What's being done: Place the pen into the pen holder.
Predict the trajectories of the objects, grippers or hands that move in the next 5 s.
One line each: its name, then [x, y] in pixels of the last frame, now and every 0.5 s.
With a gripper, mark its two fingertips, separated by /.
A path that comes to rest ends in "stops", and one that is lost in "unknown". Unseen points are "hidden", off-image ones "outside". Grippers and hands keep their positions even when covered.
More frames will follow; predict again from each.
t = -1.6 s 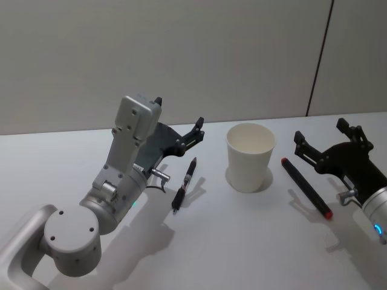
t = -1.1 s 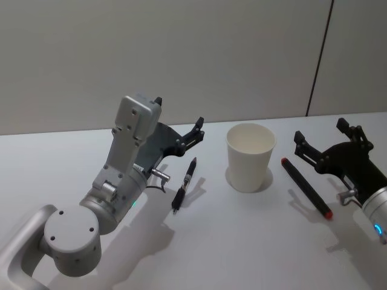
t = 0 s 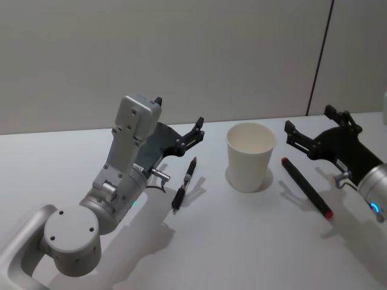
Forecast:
robot's right gripper: [287, 124]/[325, 108] [267, 118]/[298, 99] [262, 115]/[292, 96] [282, 109]/[316, 93] [317, 112]/[355, 102] [334, 133]/[373, 126] [326, 162]/[362, 154] [307, 169]/[341, 161] [303, 156]/[338, 147] [290, 161]/[324, 151] [274, 161]/[307, 151]

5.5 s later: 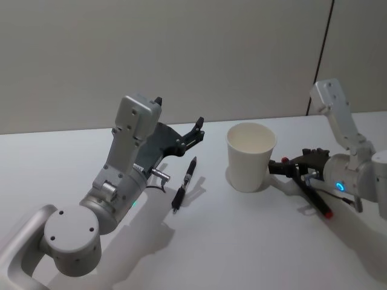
robot's right gripper: [270, 164]/[303, 152] [270, 173]/[302, 161] [272, 175]/[302, 165] [273, 175]/[301, 166] [274, 176]/[299, 168] [275, 176]/[298, 169] [277, 176]/[296, 169] [279, 175]/[295, 170] [281, 175]/[293, 171] [283, 174]/[292, 171] [284, 174]/[291, 172]

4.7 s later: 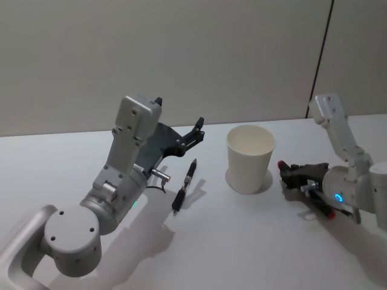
black marker with red ends: [306, 190] [305, 190] [305, 190] [297, 179] [299, 140] [313, 86] [305, 55] [292, 57] [274, 73] [259, 86] [248, 99]
robot's right gripper: [283, 174]/[291, 172] [284, 174]/[291, 172] [284, 174]/[290, 172] [277, 157]/[284, 155] [282, 113]/[289, 111] [299, 54]/[307, 53] [299, 6]/[308, 4] [278, 27]/[286, 25] [259, 42]/[267, 40] [243, 57]/[251, 55] [233, 72]/[241, 69]

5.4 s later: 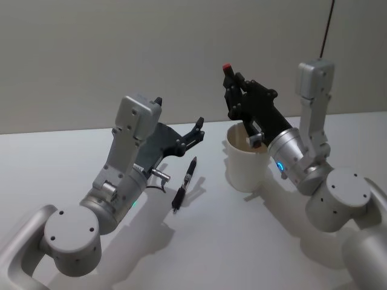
black marker with red ends: [241, 106] [239, 124] [239, 137] stops
robot's left gripper: [160, 102]/[199, 122] [160, 102]/[199, 122] [160, 102]/[199, 122] [160, 102]/[199, 122] [161, 102]/[199, 122] [171, 125]/[208, 148] [184, 161]/[218, 185] [179, 173]/[214, 194] [172, 185]/[208, 204] [164, 191]/[200, 207] [163, 190]/[200, 206]
robot's right gripper: [227, 79]/[235, 76] [219, 83]/[237, 76] [211, 86]/[244, 75] [246, 79]/[281, 70] [288, 98]/[320, 92] [304, 107]/[335, 101] [309, 110]/[339, 105] stops

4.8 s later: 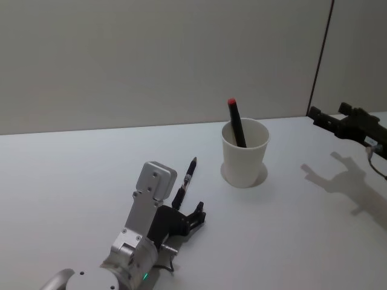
black and clear ballpoint pen: [184, 185] [184, 185] [184, 185] [184, 185] [184, 185] [186, 185] [192, 185] [192, 185] [189, 183] [180, 176] [161, 151]
robot's left gripper: [163, 192]/[199, 207] [163, 188]/[200, 202] [164, 189]/[201, 200] [165, 190]/[202, 202] [167, 192]/[203, 204] [174, 194]/[196, 202] [181, 198]/[188, 200] [181, 198]/[188, 200] [179, 197]/[186, 200] [170, 190]/[177, 193] [151, 166]/[158, 168]

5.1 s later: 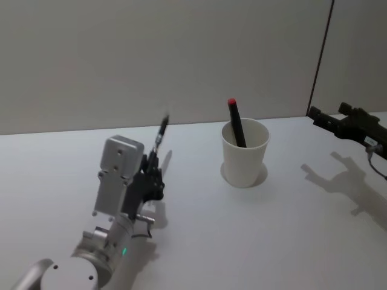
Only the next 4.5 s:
black and clear ballpoint pen: [157, 145] [140, 119] [134, 109] [132, 106] [134, 102] [136, 99] [142, 97] [147, 97] stops
robot's left gripper: [146, 159]/[153, 161] [129, 134]/[137, 137] [123, 127]/[131, 129] [122, 125]/[130, 127] [122, 120]/[130, 122] [123, 118]/[132, 121] [132, 117]/[140, 120] [135, 117]/[144, 119] stops
robot's right gripper: [311, 111]/[341, 106] [309, 109]/[338, 104] [280, 91]/[307, 85] [241, 60]/[264, 53] [217, 59]/[237, 51] [207, 98]/[228, 92] [189, 112]/[210, 113] [173, 94]/[190, 102] [169, 82]/[183, 93] [168, 79]/[180, 94]

